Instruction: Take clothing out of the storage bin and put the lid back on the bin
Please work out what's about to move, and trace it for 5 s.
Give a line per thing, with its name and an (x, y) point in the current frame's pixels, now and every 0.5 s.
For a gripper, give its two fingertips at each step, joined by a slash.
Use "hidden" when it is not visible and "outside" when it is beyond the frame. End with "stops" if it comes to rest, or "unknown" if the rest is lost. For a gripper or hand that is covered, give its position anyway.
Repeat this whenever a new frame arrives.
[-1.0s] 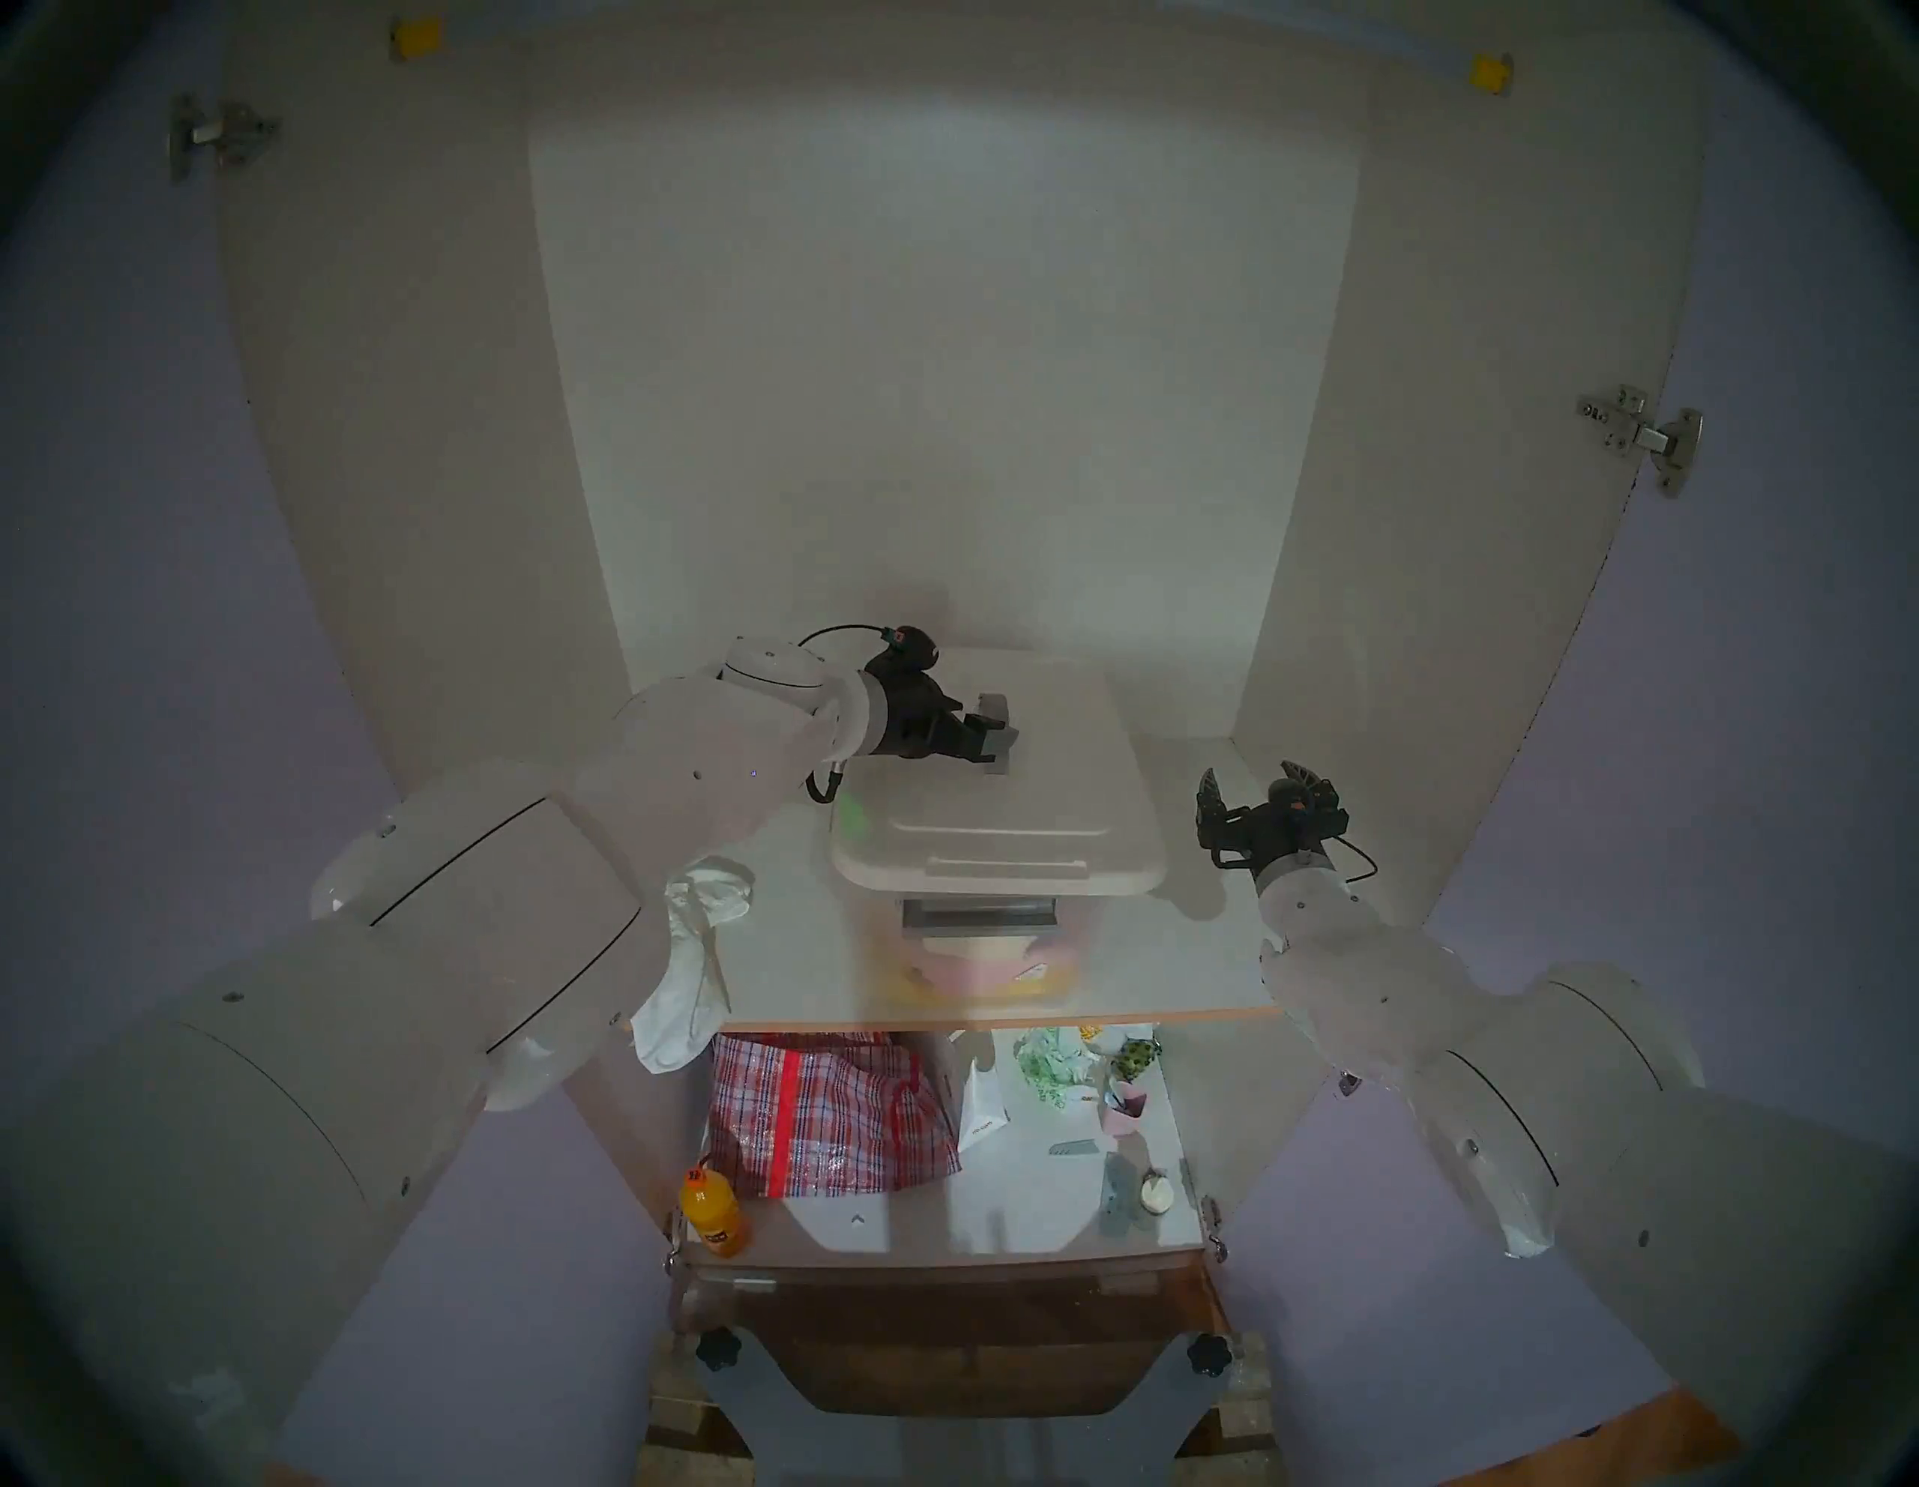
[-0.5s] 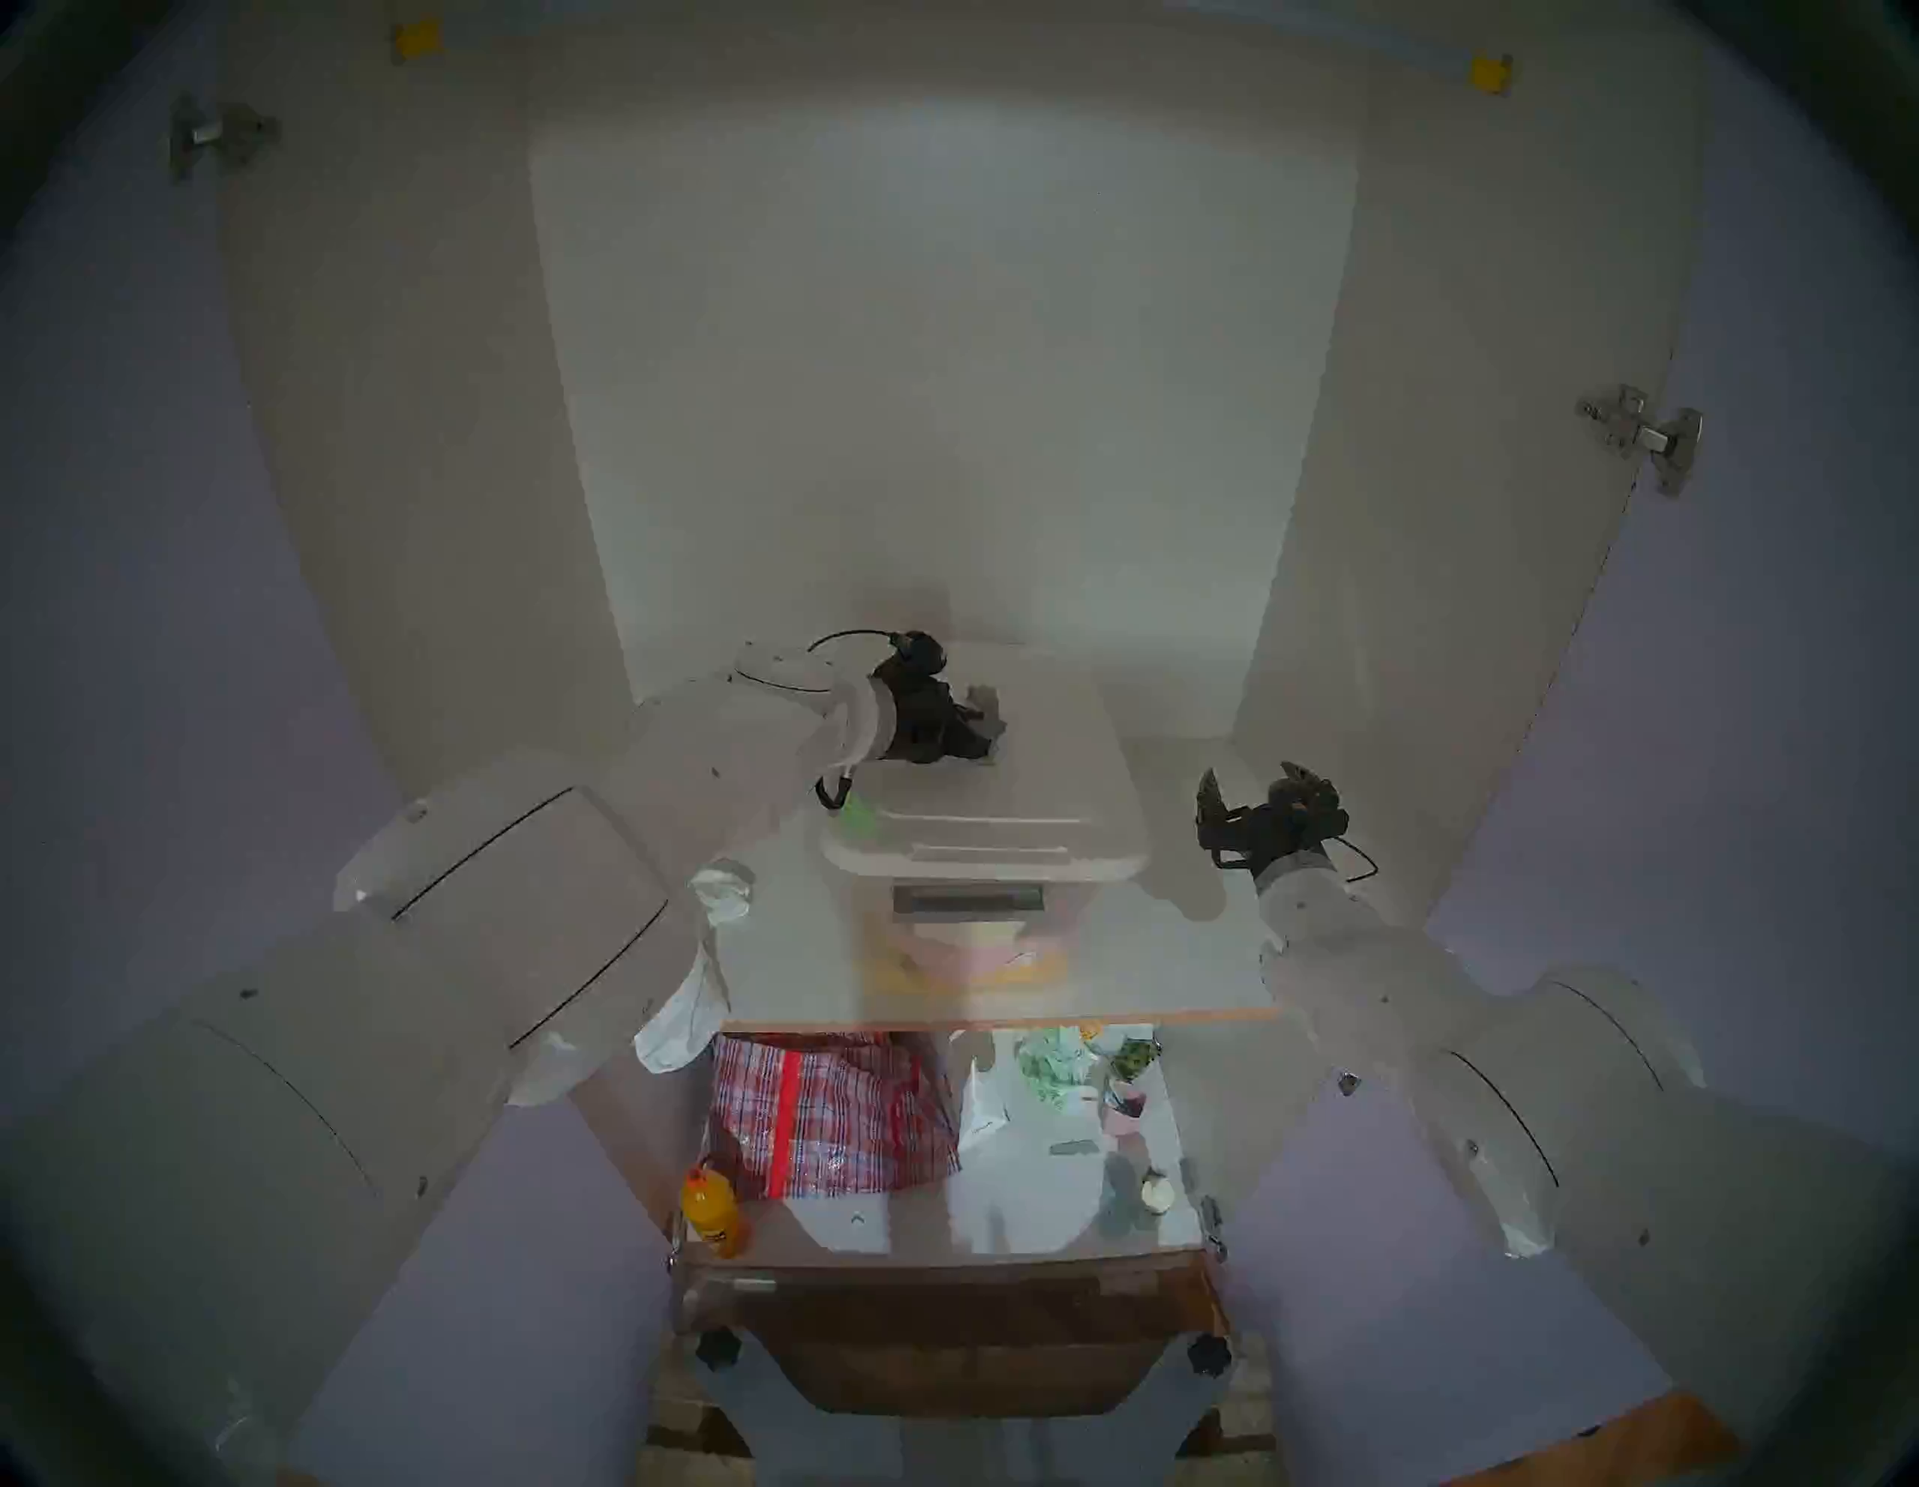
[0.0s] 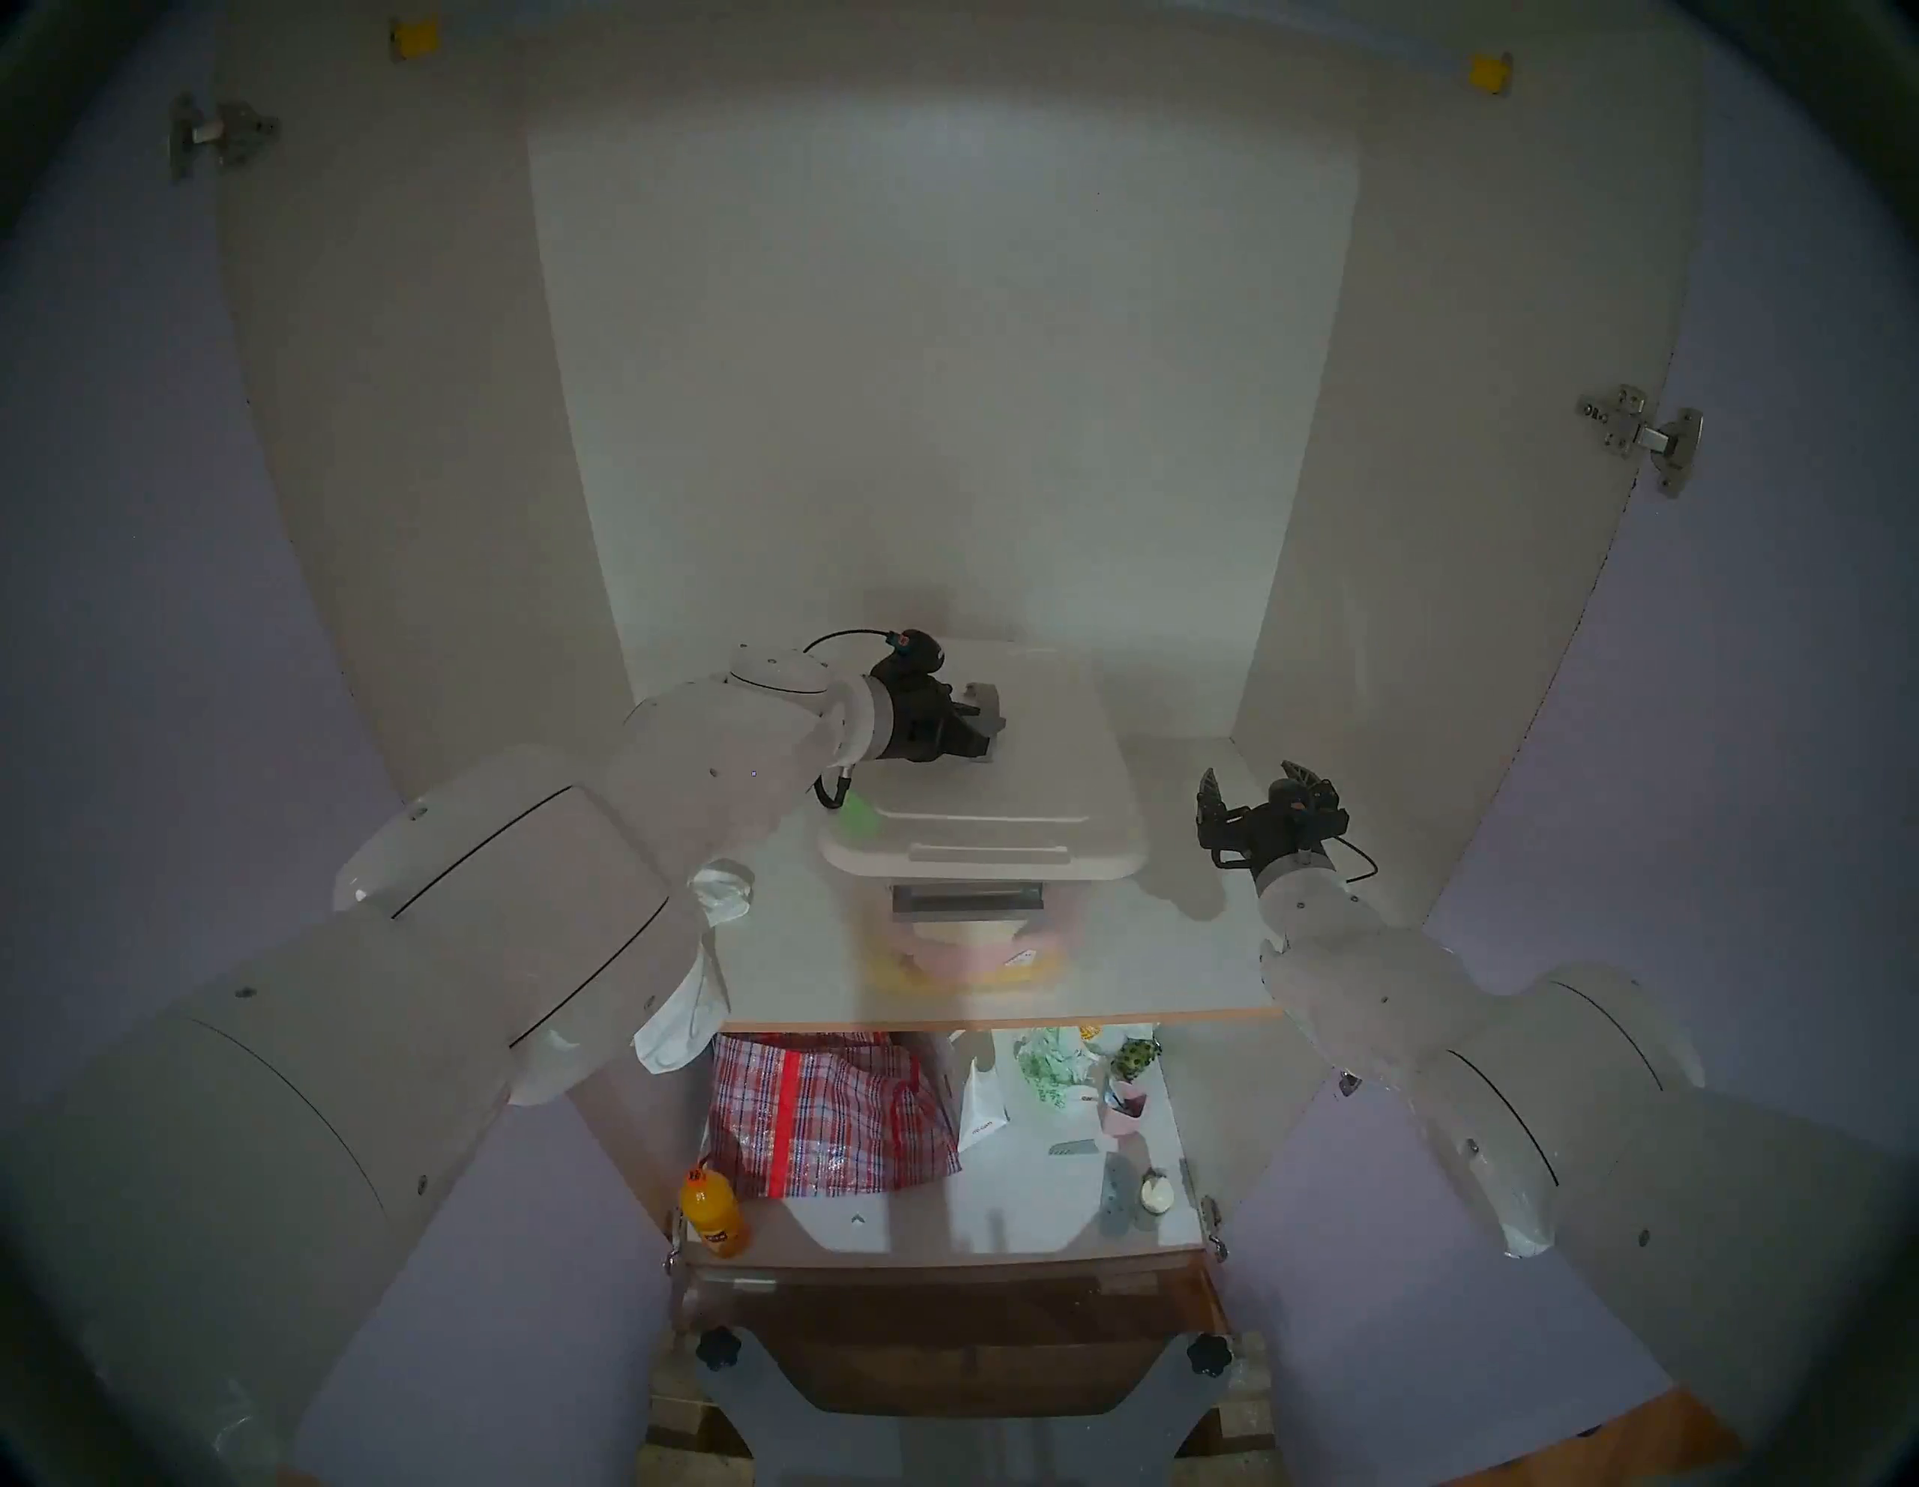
white plastic bin lid: (980, 761) (972, 758) (963, 763) (962, 765) (959, 766) (954, 768) (941, 771) (926, 774) stops
translucent storage bin: (971, 836) (970, 836) (969, 836) (968, 837) (965, 838) (960, 840) (947, 843) (932, 845) stops
robot's left gripper: (997, 719)/(1001, 720) (984, 711)/(986, 712) (970, 723)/(972, 724) (969, 731)/(971, 732) (970, 738)/(972, 740) (966, 744)/(967, 746) (960, 750)/(962, 752) (939, 744)/(951, 762) (934, 748)/(947, 770) (929, 719)/(953, 773) (911, 701)/(930, 756)

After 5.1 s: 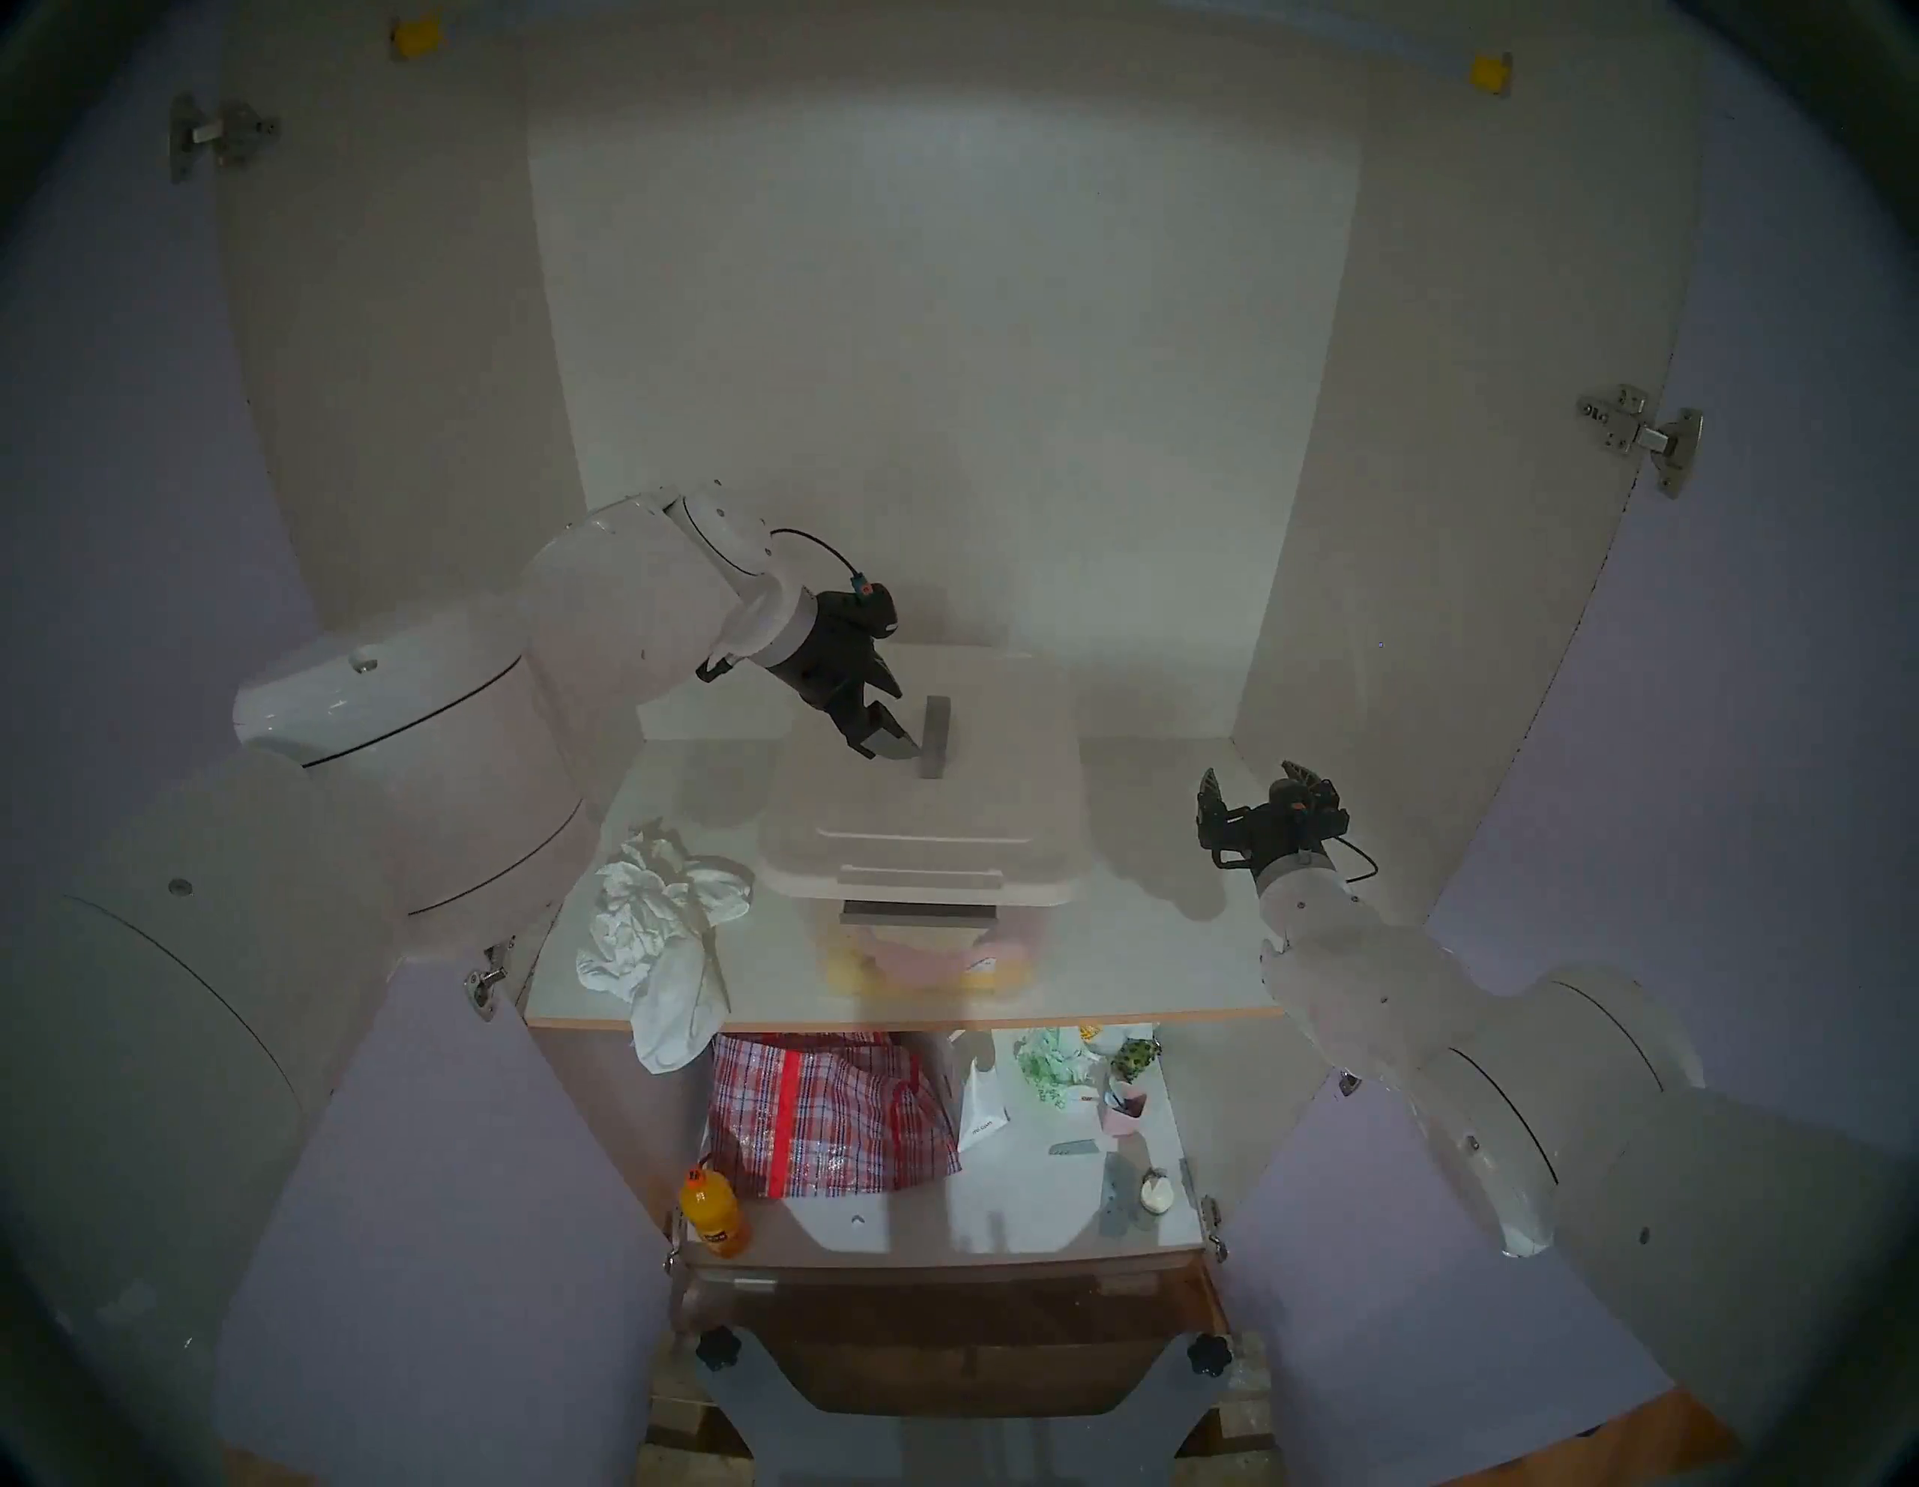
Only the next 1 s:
robot's left gripper: (900, 696)/(919, 751) (765, 699)/(799, 746) (690, 694)/(729, 743)

